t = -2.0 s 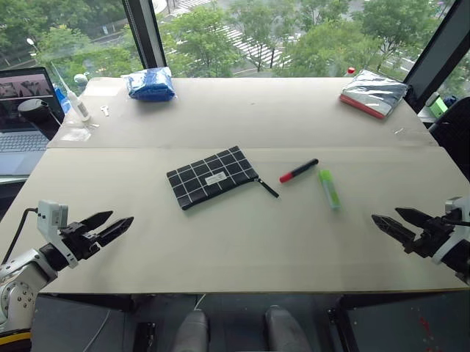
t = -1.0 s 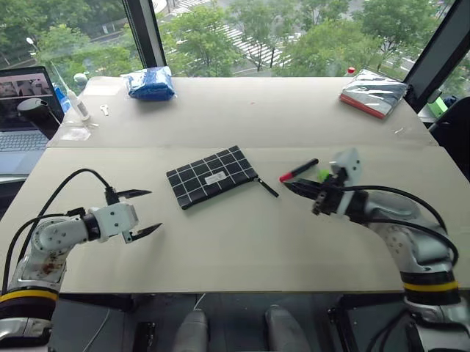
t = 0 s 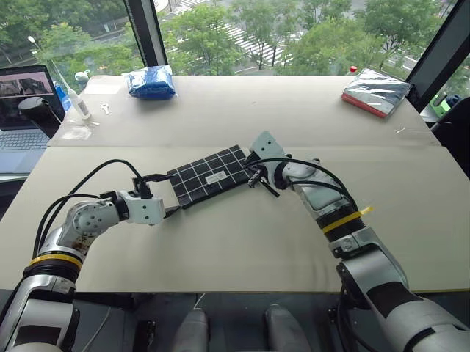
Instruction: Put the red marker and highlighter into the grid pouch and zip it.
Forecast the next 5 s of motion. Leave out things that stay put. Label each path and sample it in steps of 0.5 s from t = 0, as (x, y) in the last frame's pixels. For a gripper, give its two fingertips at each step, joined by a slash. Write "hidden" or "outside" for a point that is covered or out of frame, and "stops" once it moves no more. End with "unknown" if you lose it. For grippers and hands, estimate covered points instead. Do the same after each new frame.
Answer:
black grid pouch: (213, 177) (213, 177) (214, 176) (212, 177) (212, 177) (212, 177) (212, 177) (213, 176) (211, 173) (208, 170) (199, 165)
left gripper: (174, 176)/(181, 207) (179, 175)/(185, 205) (191, 174)/(195, 197) (201, 196)/(203, 198) (201, 196)/(203, 198) (198, 189)/(201, 208) (192, 181)/(194, 205) (190, 182)/(192, 199) (190, 188)/(191, 191) (187, 186)/(187, 190) (178, 184)/(181, 187)
right gripper: (242, 162)/(241, 166) (240, 183)/(238, 189) (242, 187)/(240, 193) (243, 187)/(242, 193) (242, 186)/(240, 192) (242, 186)/(241, 191) (242, 185)/(241, 191) (243, 185)/(242, 191) (244, 182)/(240, 190) (245, 175)/(235, 188) (258, 167)/(244, 179)

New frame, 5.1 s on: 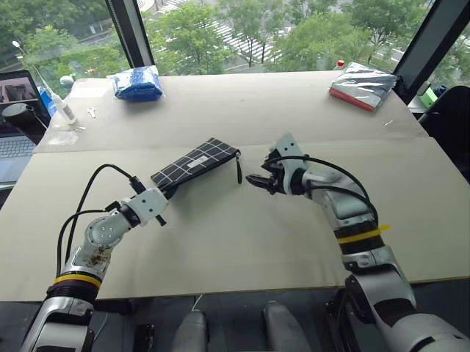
black grid pouch: (197, 164) (203, 169) (204, 169) (206, 170) (210, 170) (212, 170) (215, 171) (217, 173) stops
green highlighter: hidden hidden (329, 189) (329, 189) (329, 189) hidden hidden hidden (321, 177) (301, 147) (270, 170)
left gripper: (176, 183)/(179, 186) (183, 190)/(186, 193) (184, 189)/(187, 192) (186, 189)/(189, 192) (188, 189)/(191, 192) (190, 188)/(193, 191) (191, 188)/(194, 191) (192, 188)/(195, 191) (192, 189)/(195, 192) (193, 192)/(196, 195) (197, 192)/(200, 196)
right gripper: (261, 166)/(245, 177) (248, 163)/(239, 177) (244, 167)/(241, 174) (241, 174)/(238, 181) (240, 181)/(234, 193) (270, 178)/(259, 194) (290, 178)/(280, 192) (310, 178)/(301, 190) (322, 171)/(315, 181) (303, 148)/(297, 155) (273, 170)/(269, 176)

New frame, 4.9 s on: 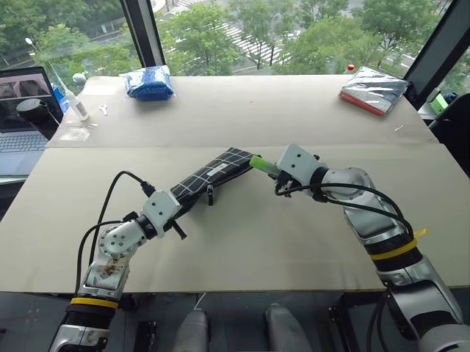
black grid pouch: (217, 174) (220, 175) (220, 174) (220, 172) (222, 173) (229, 182) (227, 181) (219, 177) stops
green highlighter: (270, 169) (268, 175) (259, 175) (246, 176) (245, 180) (256, 183) hidden hidden hidden hidden hidden
left gripper: (197, 193)/(200, 196) (198, 191)/(201, 194) (200, 194)/(203, 198) (203, 198)/(206, 201) (205, 200)/(208, 204) (210, 208)/(212, 212) (204, 201)/(207, 205) (196, 193)/(199, 197) (197, 195)/(200, 198) (196, 199)/(199, 202) (196, 199)/(198, 203)
right gripper: (274, 169)/(269, 175) (271, 175)/(267, 181) (261, 174)/(257, 181) (244, 173)/(243, 181) (239, 174)/(240, 185) (250, 176)/(250, 188) (252, 171)/(251, 193) (261, 166)/(259, 194) (282, 161)/(279, 185) (286, 166)/(285, 189) (291, 164)/(290, 182)

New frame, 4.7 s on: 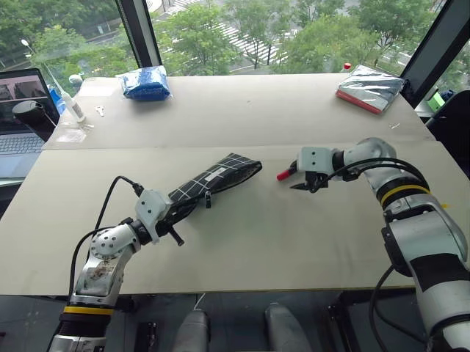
black grid pouch: (216, 180) (215, 179) (216, 178) (217, 179) (218, 180) (219, 179) (220, 181) (224, 185) stops
red-capped black marker: (299, 170) (299, 170) hidden hidden hidden (301, 183) (291, 194) (292, 197) (292, 195) (291, 193) (305, 188)
right gripper: (290, 165)/(289, 188) (291, 163)/(290, 179) (288, 165)/(289, 180) (282, 169)/(285, 186) (283, 173)/(284, 181) (278, 181)/(277, 188) (266, 192)/(265, 204) (265, 196)/(264, 214) (283, 195)/(282, 209) (301, 193)/(299, 203) (323, 190)/(320, 199)

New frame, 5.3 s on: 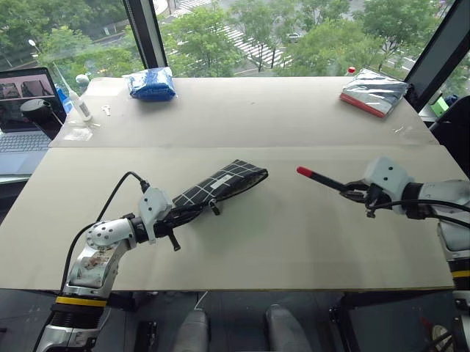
black grid pouch: (221, 186) (226, 186) (227, 186) (229, 187) (232, 187) (229, 183) (231, 185) (236, 184) stops
red-capped black marker: (324, 180) (295, 193) (292, 191) (279, 187) (254, 194) hidden hidden hidden hidden hidden hidden
left gripper: (202, 206)/(203, 210) (204, 206)/(206, 210) (206, 205)/(207, 209) (208, 206)/(209, 210) (211, 207)/(212, 211) (211, 206)/(213, 209) (213, 205)/(214, 209) (214, 202)/(216, 206) stops
right gripper: (343, 186)/(339, 193) (314, 190)/(313, 199) (311, 186)/(311, 195) (296, 181)/(296, 192) (265, 181)/(264, 193) (258, 160)/(254, 185) (245, 201)/(238, 223) (232, 206)/(219, 223) (224, 201)/(214, 212) (230, 201)/(227, 205) (265, 199)/(263, 202)

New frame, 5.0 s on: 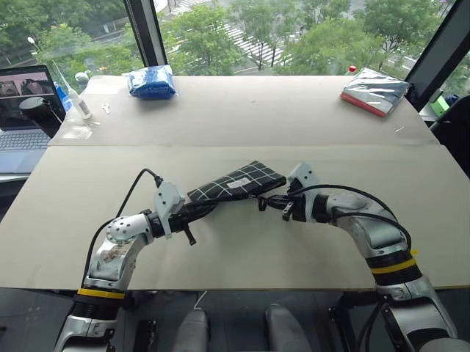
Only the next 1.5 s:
black grid pouch: (238, 185) (237, 183) (239, 186) (257, 199)
left gripper: (216, 202)/(217, 206) (216, 202)/(217, 205) (216, 205)/(217, 209) (224, 209)/(225, 213)
right gripper: (265, 199)/(263, 202) (299, 181)/(296, 184) (324, 194)/(315, 204) (334, 207)/(326, 221)

